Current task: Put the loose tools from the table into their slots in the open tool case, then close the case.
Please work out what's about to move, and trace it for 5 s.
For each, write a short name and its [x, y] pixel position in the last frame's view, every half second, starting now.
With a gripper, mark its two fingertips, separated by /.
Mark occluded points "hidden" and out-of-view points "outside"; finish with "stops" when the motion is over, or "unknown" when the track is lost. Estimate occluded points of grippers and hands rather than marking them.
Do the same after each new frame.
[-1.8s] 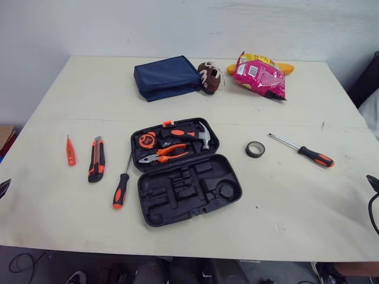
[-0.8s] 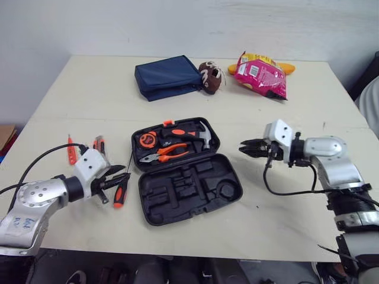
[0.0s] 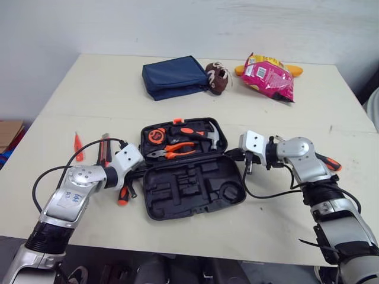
black tool case: [190, 169] [203, 181] [202, 185] [201, 187] [199, 187] [201, 187] stops
black and orange Phillips screwdriver: [129, 176] [134, 176] [130, 177] [127, 178] [124, 179] [127, 178] [128, 177] [127, 177] [131, 168] [175, 183] [191, 188]
black and orange flathead screwdriver: [309, 153] [310, 153] [308, 153] [305, 152] [300, 150] [304, 151] [307, 153] stops
orange voltage tester pen: [78, 147] [79, 147] [76, 148] [74, 150] [71, 151] [74, 149] [77, 148] stops
left gripper: [150, 173]/[148, 170] [162, 173]/[160, 170] [116, 172]/[108, 164] [80, 170]/[67, 158] outside outside [131, 188]/[104, 180] [131, 189]/[117, 186] [129, 180]/[123, 174] [159, 193]/[157, 185] [174, 195]/[173, 187]
right gripper: [224, 154]/[225, 152] [240, 175]/[240, 173] [281, 179]/[288, 168] [321, 186]/[336, 169] [340, 202]/[364, 183] [284, 192]/[297, 163] [247, 190]/[251, 154] [238, 191]/[241, 153] [237, 188]/[240, 151] [240, 188]/[242, 152] [243, 192]/[245, 156]

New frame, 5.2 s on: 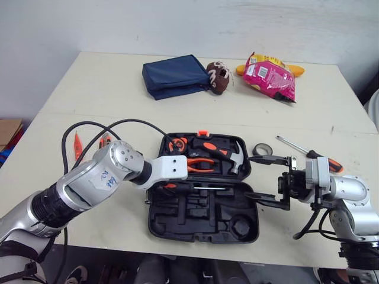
black and orange Phillips screwdriver: [193, 188] [197, 188] [197, 185] [198, 185] [203, 186] [204, 188] [201, 188] [200, 188] [199, 188] [194, 188] [194, 188]
black and orange flathead screwdriver: [310, 154] [312, 155] [312, 154] [313, 156] [314, 157] [314, 159] [312, 156] [310, 156] [310, 156] [303, 151] [303, 150]
orange voltage tester pen: [78, 146] [81, 145] [80, 146] [83, 145] [85, 145] [88, 147] [82, 149] [81, 149] [79, 150] [70, 153] [70, 153]
left gripper: [176, 193]/[176, 185] [179, 193]/[179, 185] [187, 191]/[186, 175] [191, 186]/[189, 183] [198, 183]/[197, 180] [201, 188]/[200, 185] [182, 172]/[181, 156] [59, 185]/[31, 169] [13, 178]/[0, 171] [105, 160]/[83, 135] [168, 193]/[163, 157]
right gripper: [244, 195]/[247, 159] [246, 197]/[249, 161] [245, 197]/[248, 161] [246, 199]/[249, 163] [246, 198]/[249, 164] [246, 199]/[250, 164] [279, 186]/[291, 157] [355, 205]/[378, 186] outside [329, 169]/[353, 153] [303, 163]/[320, 148]

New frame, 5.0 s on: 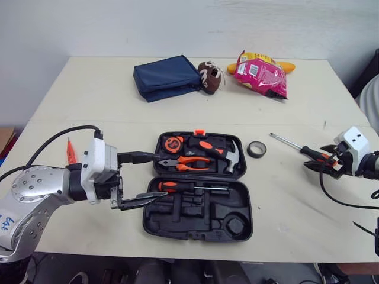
black and orange flathead screwdriver: [303, 150] [302, 151] [304, 146] [256, 155] [216, 192] [203, 198] [206, 198] stops
left gripper: [168, 193]/[163, 157] [171, 196]/[165, 159] [174, 201]/[167, 163] [165, 210]/[161, 170] [150, 224]/[147, 184] [144, 231]/[139, 191] [146, 226]/[140, 188] [147, 225]/[142, 188] [148, 225]/[142, 188] stops
right gripper: [303, 163]/[320, 148] [304, 162]/[315, 152] [306, 158]/[313, 151] [262, 167]/[266, 157] [224, 200]/[227, 190] [212, 205]/[214, 195] [216, 204]/[218, 195] stops

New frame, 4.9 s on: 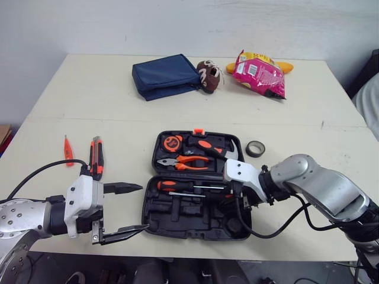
left gripper: [150, 225]/[143, 188] [150, 224]/[144, 187] [151, 225]/[144, 188] [151, 225]/[144, 188] [151, 225]/[144, 188] [151, 227]/[145, 189] [152, 224]/[146, 187] [152, 222]/[144, 184] [144, 216]/[135, 181] [93, 206]/[75, 184] [31, 199]/[3, 192]
right gripper: [216, 204]/[218, 195] [217, 203]/[219, 193] [217, 205]/[219, 195] [217, 205]/[219, 196] [217, 206]/[218, 193] [221, 205]/[219, 186] [205, 195]/[206, 188] [200, 195]/[201, 191] [204, 193]/[205, 189] [251, 185]/[259, 172] [319, 181]/[338, 158]

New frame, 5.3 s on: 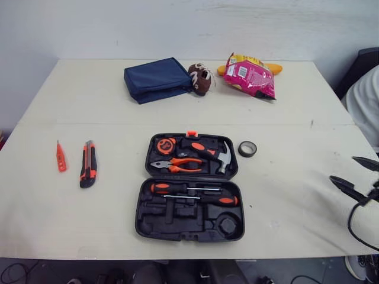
black tool case: [191, 187] [199, 186] stops
black and orange Phillips screwdriver: [187, 189] [194, 188] stops
black and orange flathead screwdriver: [201, 198] [208, 199] stops
orange voltage tester pen: [60, 157] [74, 150] [72, 150] [72, 150] [68, 147] [70, 146] [117, 169] [164, 193] [180, 202] [177, 202] [178, 200]
left gripper: outside [24, 166]/[0, 163] [75, 151]/[45, 151] [76, 151]/[59, 151] [73, 150]/[64, 150] [74, 151]/[66, 151] [116, 174]/[110, 171] [158, 197]/[155, 191] [173, 206]/[171, 199] [171, 206]/[169, 199] [170, 211]/[170, 194]
right gripper: [329, 176]/[352, 157] [268, 160]/[281, 135] [249, 163]/[259, 134] [245, 165]/[256, 136] [243, 168]/[254, 138] [244, 172]/[254, 142] [245, 185]/[252, 152] [246, 197]/[251, 162] [246, 202]/[250, 167] [248, 204]/[251, 169] [250, 206]/[254, 172]

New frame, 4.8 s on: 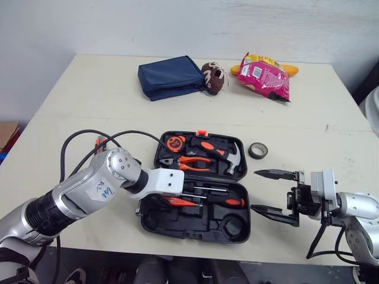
left gripper: [171, 206]/[169, 198] [169, 217]/[172, 189] [181, 194]/[179, 185] [185, 195]/[184, 192] [182, 201]/[181, 197] [160, 196]/[155, 191] [111, 187]/[95, 180] [63, 178]/[35, 168] [70, 169]/[46, 162] [92, 161]/[75, 158] [110, 155]/[98, 155]
right gripper: [250, 206]/[253, 172] [251, 205]/[255, 172] [248, 203]/[252, 170] [247, 202]/[251, 169] [248, 202]/[253, 169] [259, 196]/[266, 165] [280, 184]/[292, 156] [300, 171]/[317, 146] [288, 169]/[302, 142] [267, 169]/[277, 140] [250, 169]/[257, 138]

